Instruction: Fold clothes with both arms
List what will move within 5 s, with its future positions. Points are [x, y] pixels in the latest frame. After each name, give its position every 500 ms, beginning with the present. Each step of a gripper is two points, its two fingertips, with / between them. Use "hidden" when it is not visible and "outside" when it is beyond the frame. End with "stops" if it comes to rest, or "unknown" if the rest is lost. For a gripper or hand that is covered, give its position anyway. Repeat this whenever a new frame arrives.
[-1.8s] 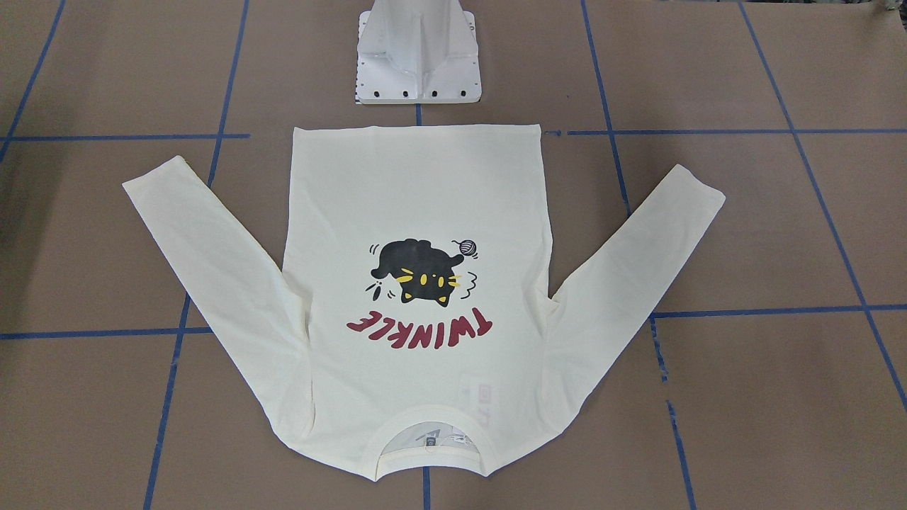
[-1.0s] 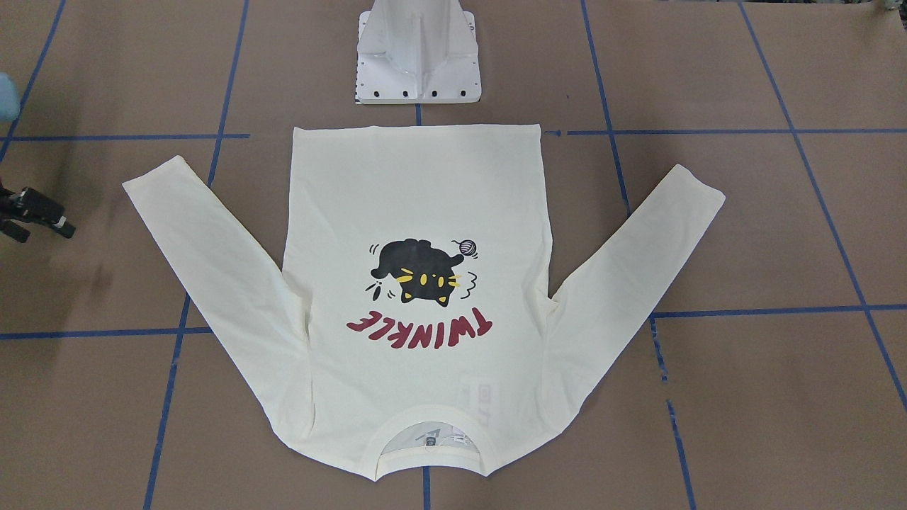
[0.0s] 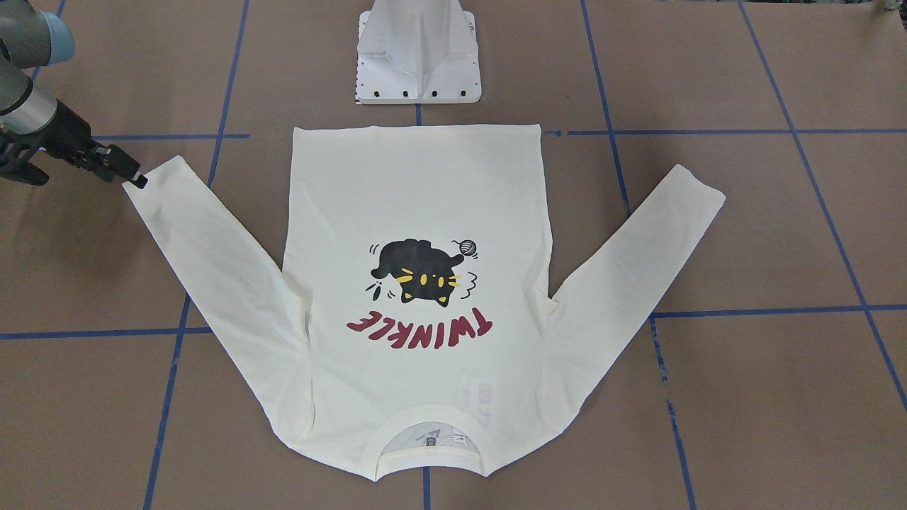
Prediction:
cream long-sleeve cat shirt: [422, 302] [422, 302] [422, 302] [426, 303] [433, 304] [440, 306] [448, 303] stops
robot's left gripper: outside outside outside outside outside outside outside outside [895, 222]/[851, 208] [809, 240]/[767, 235] [749, 216]/[712, 215]
robot's right gripper: [144, 186]/[114, 180] [141, 189]/[114, 183] [136, 187]/[127, 185] [139, 183]/[138, 183] [194, 208]/[194, 208] [340, 262]/[339, 261] [515, 283]/[514, 283] [578, 262]/[567, 262] [607, 257]/[556, 260] [508, 291]/[450, 288] [427, 296]/[374, 290]

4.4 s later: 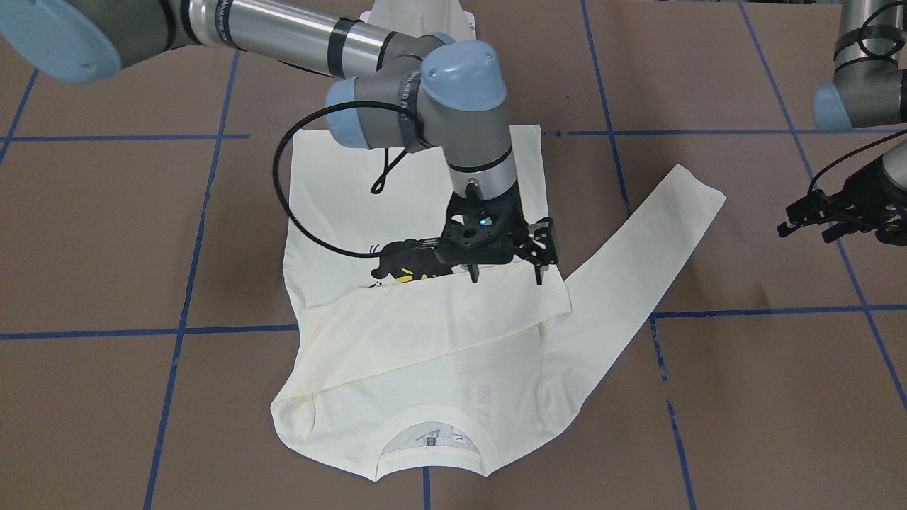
cream long-sleeve cat shirt: [451, 302] [451, 302] [451, 302] [451, 302] [451, 302] [450, 302] [449, 302] [439, 304] [429, 305] [422, 304] [421, 303]
robot's left gripper: [823, 239]/[780, 233] [761, 224]/[723, 222] [736, 192]/[701, 191] [733, 197]/[701, 196] [726, 201]/[698, 201] [707, 196]/[697, 195] [690, 188]/[689, 188] [629, 209]/[628, 209] [484, 239]/[483, 239] [294, 262]/[292, 262] [300, 267]/[298, 267]
robot's right gripper: [539, 280]/[480, 279] [434, 296]/[380, 290] [421, 296]/[368, 290] [405, 298]/[353, 291] [390, 302]/[339, 294] [388, 302]/[337, 294] [376, 302]/[326, 294] [303, 307]/[251, 301] [179, 303]/[122, 301] [146, 305]/[88, 304] [140, 308]/[83, 308]

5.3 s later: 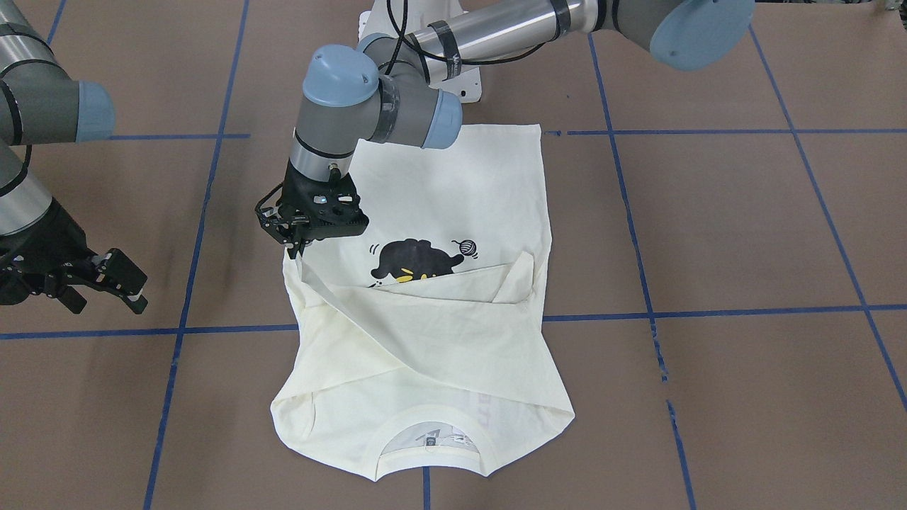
robot's left gripper: [294, 257]/[293, 257] [308, 250]/[306, 250] [339, 239]/[311, 239] [420, 234]/[386, 227] [492, 252]/[457, 245] [511, 261]/[475, 255] [520, 263]/[485, 258] stops
robot's right gripper: [141, 310]/[84, 310] [140, 313]/[84, 312] [148, 318]/[91, 317] [239, 273]/[191, 269] [301, 213]/[261, 206] [329, 175]/[297, 162] [333, 150]/[301, 135] [324, 143]/[297, 129] [312, 143]/[293, 133] [301, 136]/[300, 135] [303, 130]/[302, 129]

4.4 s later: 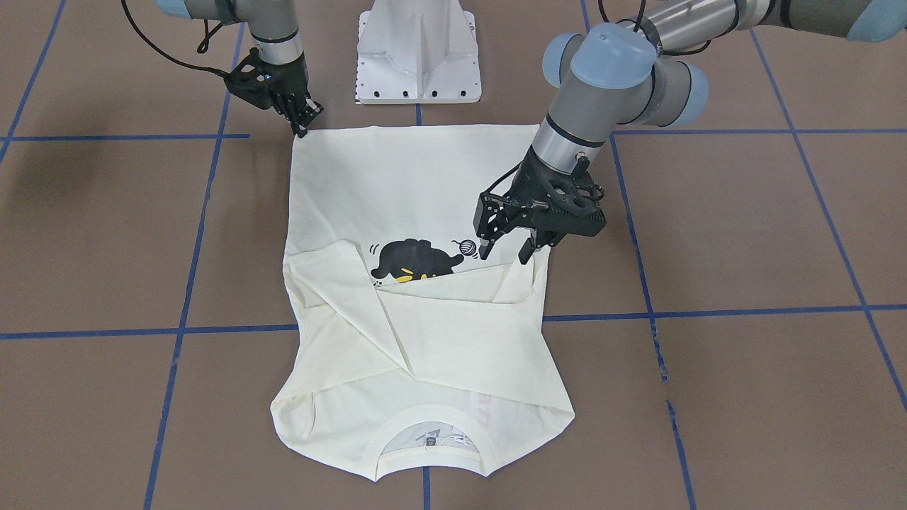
cream long-sleeve cat shirt: [421, 303] [421, 303] [421, 302] [421, 302] [421, 302] [421, 302] [421, 302] [421, 301] [422, 298] [418, 285] [415, 275]
robot's left gripper: [519, 262]/[483, 257] [519, 261]/[482, 256] [533, 227]/[498, 225] [543, 174]/[514, 179] [553, 142]/[526, 151] [547, 129]/[522, 140] [542, 129]/[521, 138] [541, 127]/[523, 135] [538, 129]/[526, 134] [529, 127]/[527, 128] [515, 100]/[513, 100]
robot's right gripper: [304, 138]/[298, 135] [302, 132]/[301, 131] [306, 123]/[305, 122] [306, 121]/[305, 121] [307, 120]/[307, 120] [307, 121]/[306, 120] [307, 120]/[306, 120] [308, 120]/[307, 119] [308, 120]/[307, 119] [307, 119]/[306, 119] [293, 86]/[292, 85]

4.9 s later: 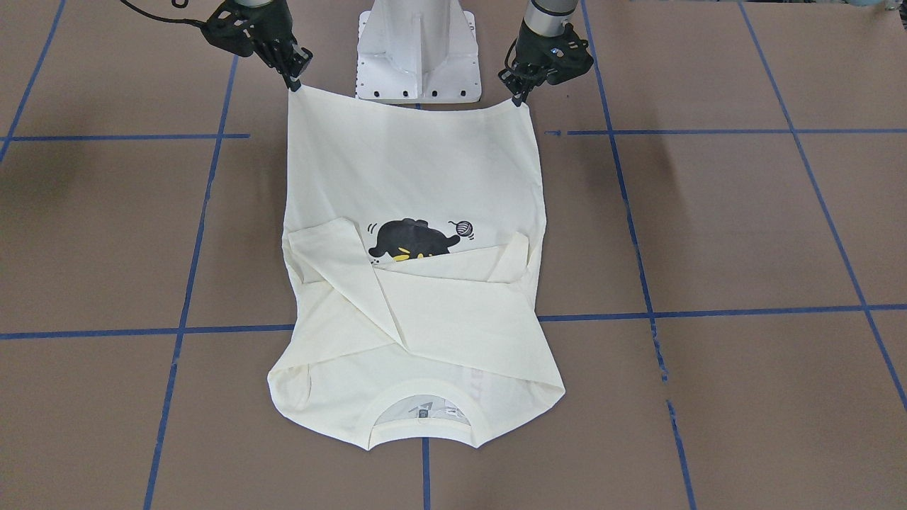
cream long-sleeve cat shirt: [415, 273] [413, 289] [411, 304] [410, 314] [410, 317] [410, 321] [410, 322] [410, 322] [410, 322] [410, 322] [401, 313]
robot's left gripper: [517, 105]/[515, 106] [506, 80]/[505, 81] [518, 163]/[517, 163] [556, 273]/[554, 274] [566, 326]/[563, 327] [560, 342]/[558, 342] [563, 344]/[547, 348] [565, 342]/[544, 345] [568, 330]/[547, 332] [568, 326]/[547, 327] [569, 322]/[547, 323]
robot's right gripper: [296, 90]/[295, 90] [275, 85]/[274, 85] [268, 161]/[267, 160] [256, 273]/[255, 272] [259, 346]/[258, 346] [261, 364]/[259, 363] [267, 368]/[263, 366] [284, 316]/[243, 300] [299, 254]/[263, 235] [299, 249]/[267, 230] [289, 245]/[281, 241]

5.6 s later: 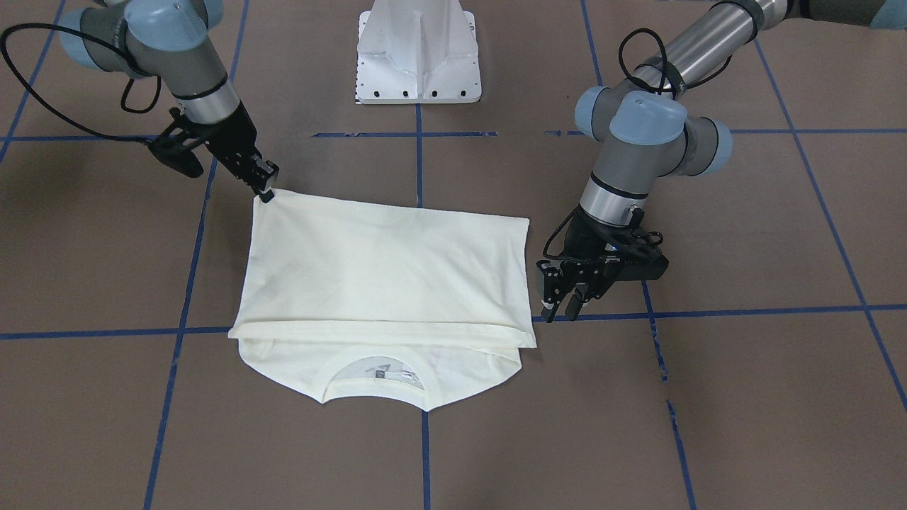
cream long-sleeve cat shirt: [384, 297] [368, 264] [352, 231] [336, 197] [336, 197] [336, 197] [336, 197] [359, 218] [392, 249] [410, 268] [412, 274]
robot's left gripper: [568, 319]/[546, 321] [549, 304]/[527, 304] [511, 265]/[491, 265] [487, 218]/[467, 221] [481, 199]/[459, 205] [483, 191]/[461, 199] [481, 189]/[463, 197] [487, 210]/[487, 210] [527, 298]/[527, 299] [496, 372]/[494, 373] [501, 348]/[484, 351]
robot's right gripper: [270, 203]/[268, 202] [280, 101]/[278, 100] [298, 65]/[289, 62] [274, 137]/[240, 123] [245, 199]/[212, 182] [243, 209]/[208, 192] [246, 210]/[212, 194] [249, 215]/[214, 198] [257, 217]/[222, 200] [301, 208]/[263, 196] [356, 196]/[313, 188]

